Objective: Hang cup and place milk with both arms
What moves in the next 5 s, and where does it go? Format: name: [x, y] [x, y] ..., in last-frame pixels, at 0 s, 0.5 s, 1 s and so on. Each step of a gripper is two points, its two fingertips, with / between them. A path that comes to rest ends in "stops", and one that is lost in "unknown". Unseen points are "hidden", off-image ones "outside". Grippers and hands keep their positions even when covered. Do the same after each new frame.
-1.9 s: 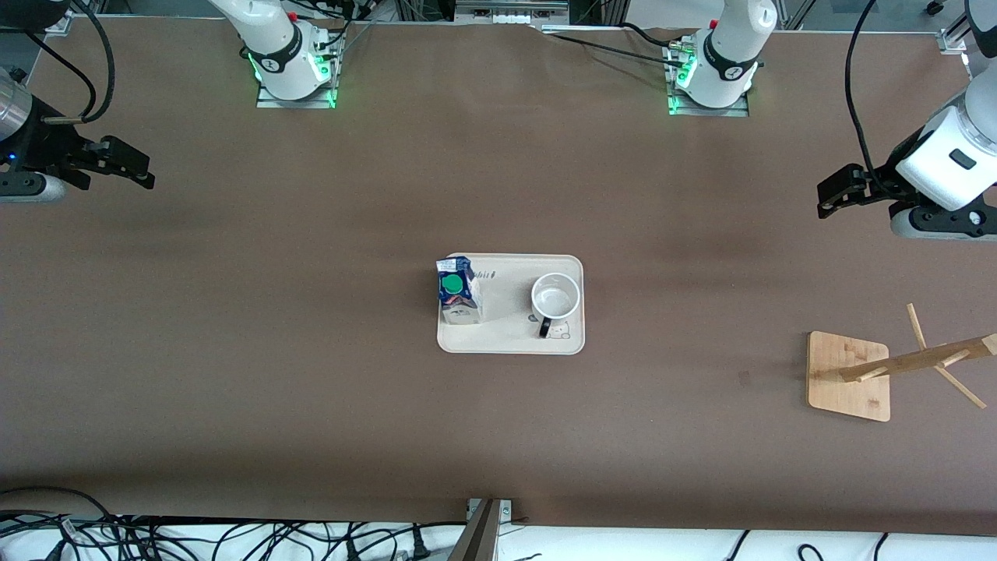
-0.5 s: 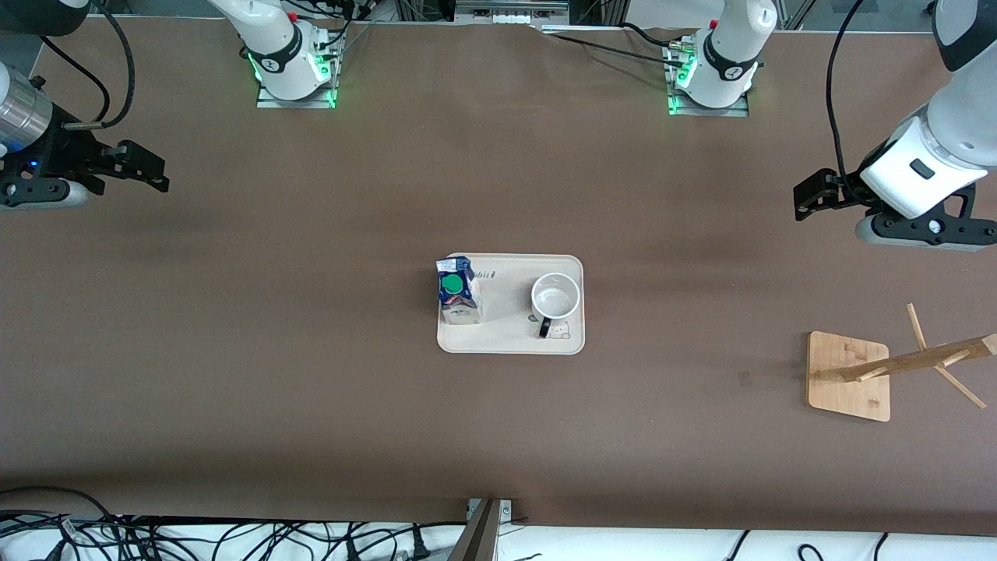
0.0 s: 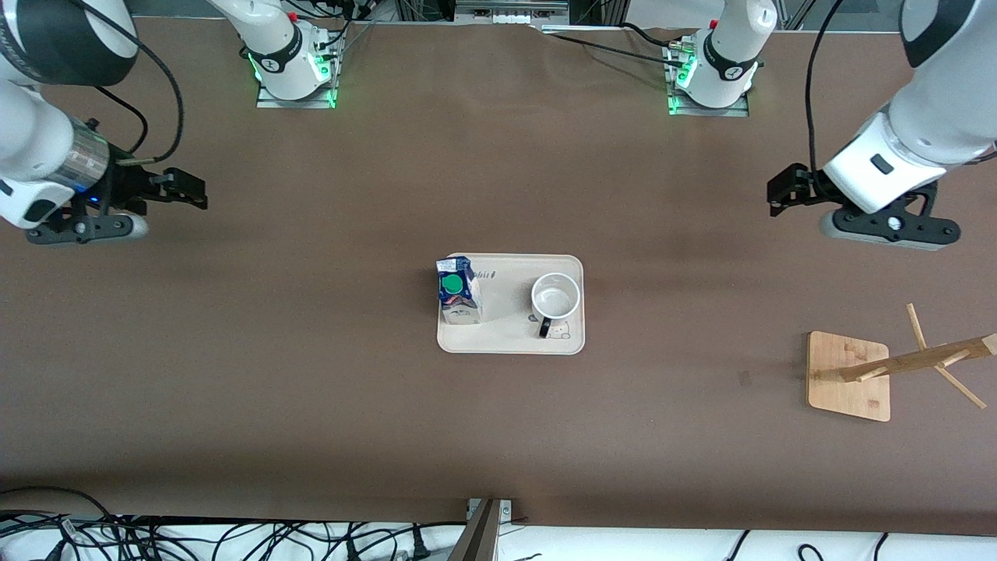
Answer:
blue and white milk carton: [458, 290] [458, 290] [458, 290] [458, 290] [458, 290] [448, 284] [438, 277] [330, 281] [212, 282] [152, 277] [171, 274]
robot's left gripper: [773, 210]/[837, 219] [778, 212]/[842, 219] [770, 213]/[833, 221] [756, 225]/[816, 233] [753, 225]/[812, 233] [738, 222]/[798, 230] [730, 221]/[788, 229] [687, 230]/[741, 240] [650, 228]/[701, 240] [601, 233]/[650, 243] [567, 231]/[613, 239]
robot's right gripper: [148, 210]/[204, 205] [260, 250]/[314, 250] [366, 266]/[416, 272] [417, 270]/[465, 276] [435, 276]/[480, 280] [454, 286]/[472, 288] [442, 265]/[459, 266] [299, 268]/[317, 267] [174, 276]/[193, 274] [112, 273]/[131, 272] [127, 270]/[143, 268]

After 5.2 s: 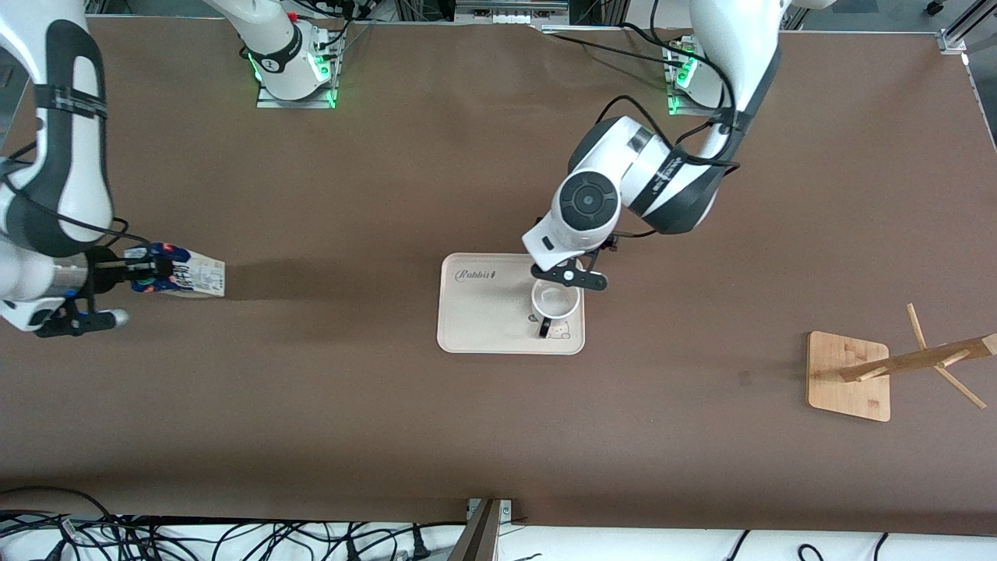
blue and white milk carton: [179, 273] [216, 290] stops
white smiley mug: [555, 299] [555, 299] [555, 299] [555, 299] [555, 299] [555, 299] [556, 299] [565, 300] [591, 304] [669, 323] [735, 329]
robot's left gripper: [552, 235]/[597, 243] [525, 250]/[568, 260] [514, 261]/[558, 271] [502, 272]/[544, 282] [501, 278]/[542, 288] [515, 286]/[548, 295] [532, 292]/[535, 293] [528, 296]/[531, 296] [549, 295]/[552, 296] [643, 314]/[647, 314] [706, 324]/[709, 324]
robot's right gripper: [153, 272]/[168, 270] [193, 289]/[208, 286] [189, 296]/[220, 291] [173, 301]/[217, 293] [141, 295]/[190, 284] [94, 283]/[151, 270] [72, 252]/[130, 239] [58, 220]/[119, 208] [68, 218]/[129, 211] [63, 206]/[124, 201] [66, 196]/[127, 196]

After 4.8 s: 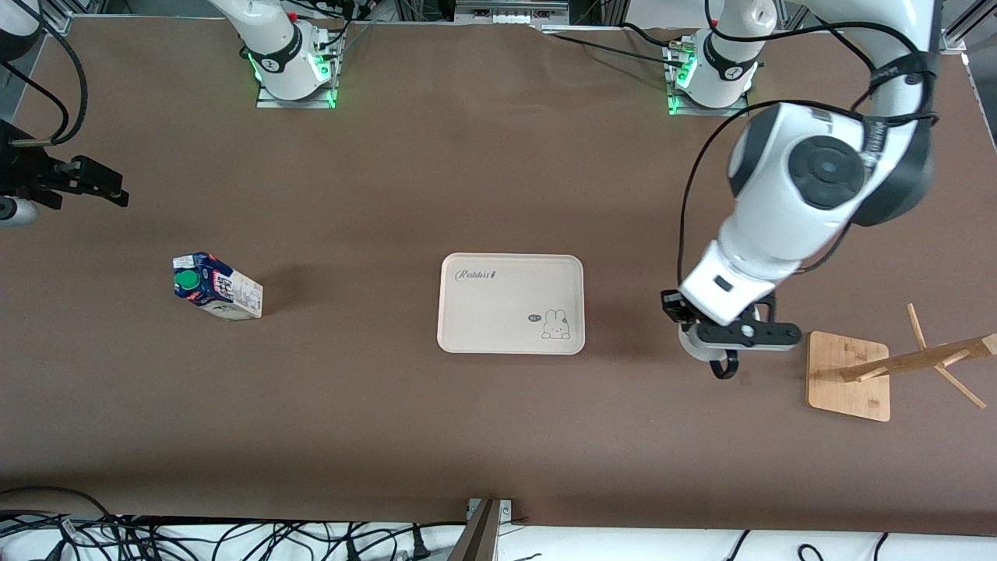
white smiley mug: [712, 333] [760, 324] [802, 320] [844, 315] [868, 322] [892, 329] [914, 336] [919, 340] [928, 338] [927, 362] [924, 377]
robot's left gripper: [684, 325]/[687, 325] [730, 317]/[733, 317] [784, 303]/[786, 303] [818, 311]/[820, 311] [852, 327]/[854, 327] [862, 329]/[865, 329] [888, 338]/[890, 338] [893, 341]/[895, 341] [903, 337]/[905, 337] [901, 334]/[903, 335] [897, 326]/[923, 332]

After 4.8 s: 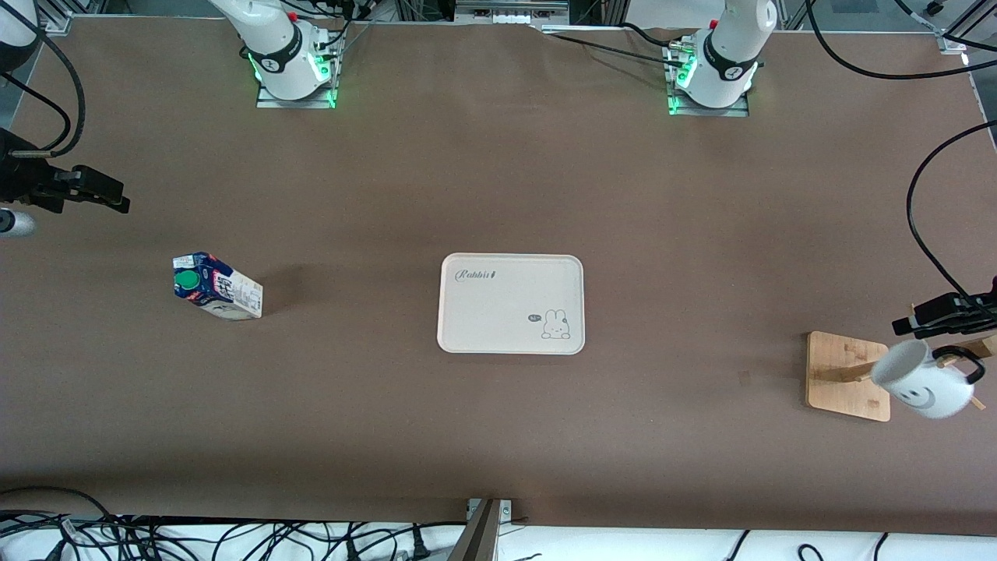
white smiley mug: [925, 379] [921, 374] [917, 367] [913, 357] [913, 357] [913, 359] [913, 361] stops
robot's left gripper: [896, 330]/[913, 333] [890, 312]/[931, 323] [843, 291]/[895, 303] [784, 254]/[836, 263] [800, 245]/[857, 253] [832, 212]/[895, 220] [827, 210]/[890, 220] [842, 199]/[903, 207] [837, 198]/[902, 207] [856, 201]/[919, 209] [853, 198]/[916, 204]

